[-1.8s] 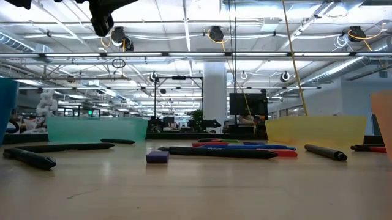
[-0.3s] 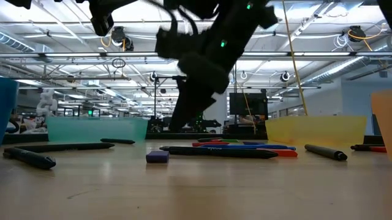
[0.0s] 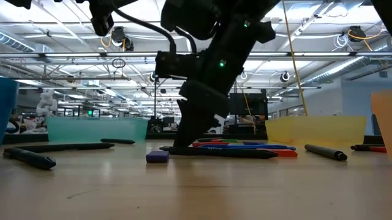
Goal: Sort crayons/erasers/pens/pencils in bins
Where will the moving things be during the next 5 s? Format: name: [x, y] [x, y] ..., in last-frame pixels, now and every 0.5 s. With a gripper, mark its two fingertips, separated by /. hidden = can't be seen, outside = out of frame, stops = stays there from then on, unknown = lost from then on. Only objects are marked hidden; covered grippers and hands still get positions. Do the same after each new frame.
dark pen: [184, 149] [182, 149] [185, 89] hidden hidden hidden hidden hidden hidden hidden hidden
robot's right gripper: [172, 152]/[174, 147] [175, 155]/[176, 154] [173, 97]/[173, 97] outside outside [327, 14]/[303, 32] [202, 108]/[197, 108] [208, 148]/[204, 146] [212, 160]/[211, 159] [256, 70]/[254, 70] outside

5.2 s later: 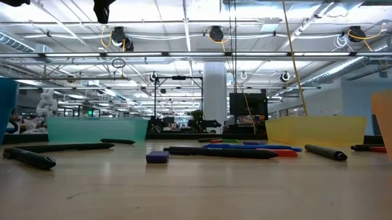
red pen: [216, 141] [216, 141] [216, 141] [216, 141] [219, 141] [222, 141] [222, 141] [222, 141] [222, 141] [244, 90] [267, 31]
robot's right gripper: outside outside [171, 49]/[180, 57] [173, 111]/[188, 113] [200, 131]/[215, 133] [206, 142]/[222, 143] [197, 134]/[207, 133] [217, 153]/[221, 151] [220, 153]/[220, 153] [202, 93]/[203, 93] outside/[337, 1]

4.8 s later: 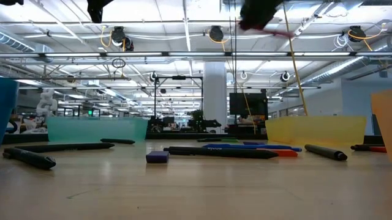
blue bin: [4, 111] [4, 111] [4, 111] [4, 111] [4, 111] [4, 111] hidden [1, 98] stops
black pen: [63, 147] [63, 147] [63, 147] [63, 147] [63, 147] [63, 147] [63, 147] [63, 147] [63, 147] [61, 126] [55, 74]
robot's left gripper: outside outside [155, 7]/outside [40, 69]/[21, 45] outside outside outside [54, 100]/[34, 89] [67, 140]/[75, 139] [52, 159]/[62, 163] [70, 159]/[71, 160]
robot's right gripper: [235, 30]/[234, 32] outside outside [364, 10]/[340, 21] [306, 60]/[295, 61] [303, 64]/[294, 67] [307, 63]/[297, 68] [309, 62]/[299, 68] [298, 40]/[289, 48] outside [262, 5]/[260, 15]

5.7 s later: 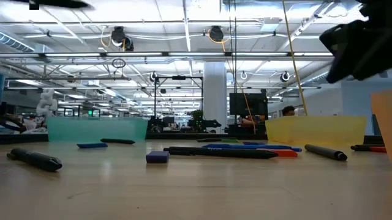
black pen: [35, 159] [35, 159] [35, 159] [35, 159] [36, 159] [63, 157] [134, 143] [137, 140] [135, 148] [130, 130] [126, 103]
robot's left gripper: outside outside outside [64, 77]/[35, 69] [36, 143]/outside [62, 156]/[41, 157] [108, 145]/[103, 146] [116, 134]/[108, 135] [125, 154]/[113, 156] [108, 160]/[107, 160] [50, 30]/[47, 28]
robot's right gripper: [342, 78]/[322, 81] outside outside/[235, 11] [242, 2]/[237, 14] outside/[242, 4] outside/[243, 6] outside/[231, 7] [226, 5]/[227, 15] [228, 2]/[228, 14] outside [249, 7]/[245, 12]

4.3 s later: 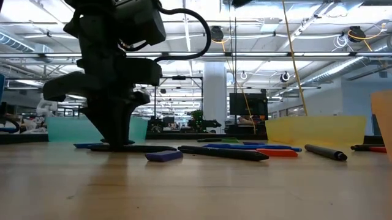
black pen: [133, 149] [126, 103] hidden hidden hidden hidden hidden hidden hidden hidden hidden
black pen with white logo: [223, 153] [223, 153] [223, 153] [223, 153] [223, 153] [205, 87] hidden hidden hidden hidden hidden
robot's left gripper: [110, 166]/[108, 167] [99, 109]/[98, 108] outside outside outside outside outside outside outside outside outside
robot's right gripper: outside/[231, 6] outside/[237, 3] [207, 22]/[207, 30] [191, 122]/[198, 118] [194, 161]/[201, 159] [179, 97]/[179, 98] outside outside outside outside outside

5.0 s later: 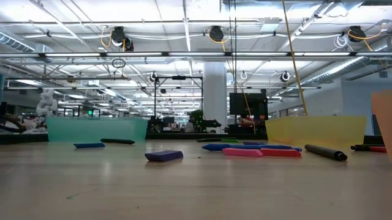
blue pen: [252, 148] [252, 148] [252, 148] [252, 148] [252, 148] [252, 148] [247, 149] [219, 82] [202, 43] hidden hidden
robot's right gripper: outside outside outside [225, 93]/[228, 93] [272, 118]/[290, 117] [247, 142]/[249, 141] [245, 163]/[242, 161] [239, 151]/[239, 150] outside outside outside

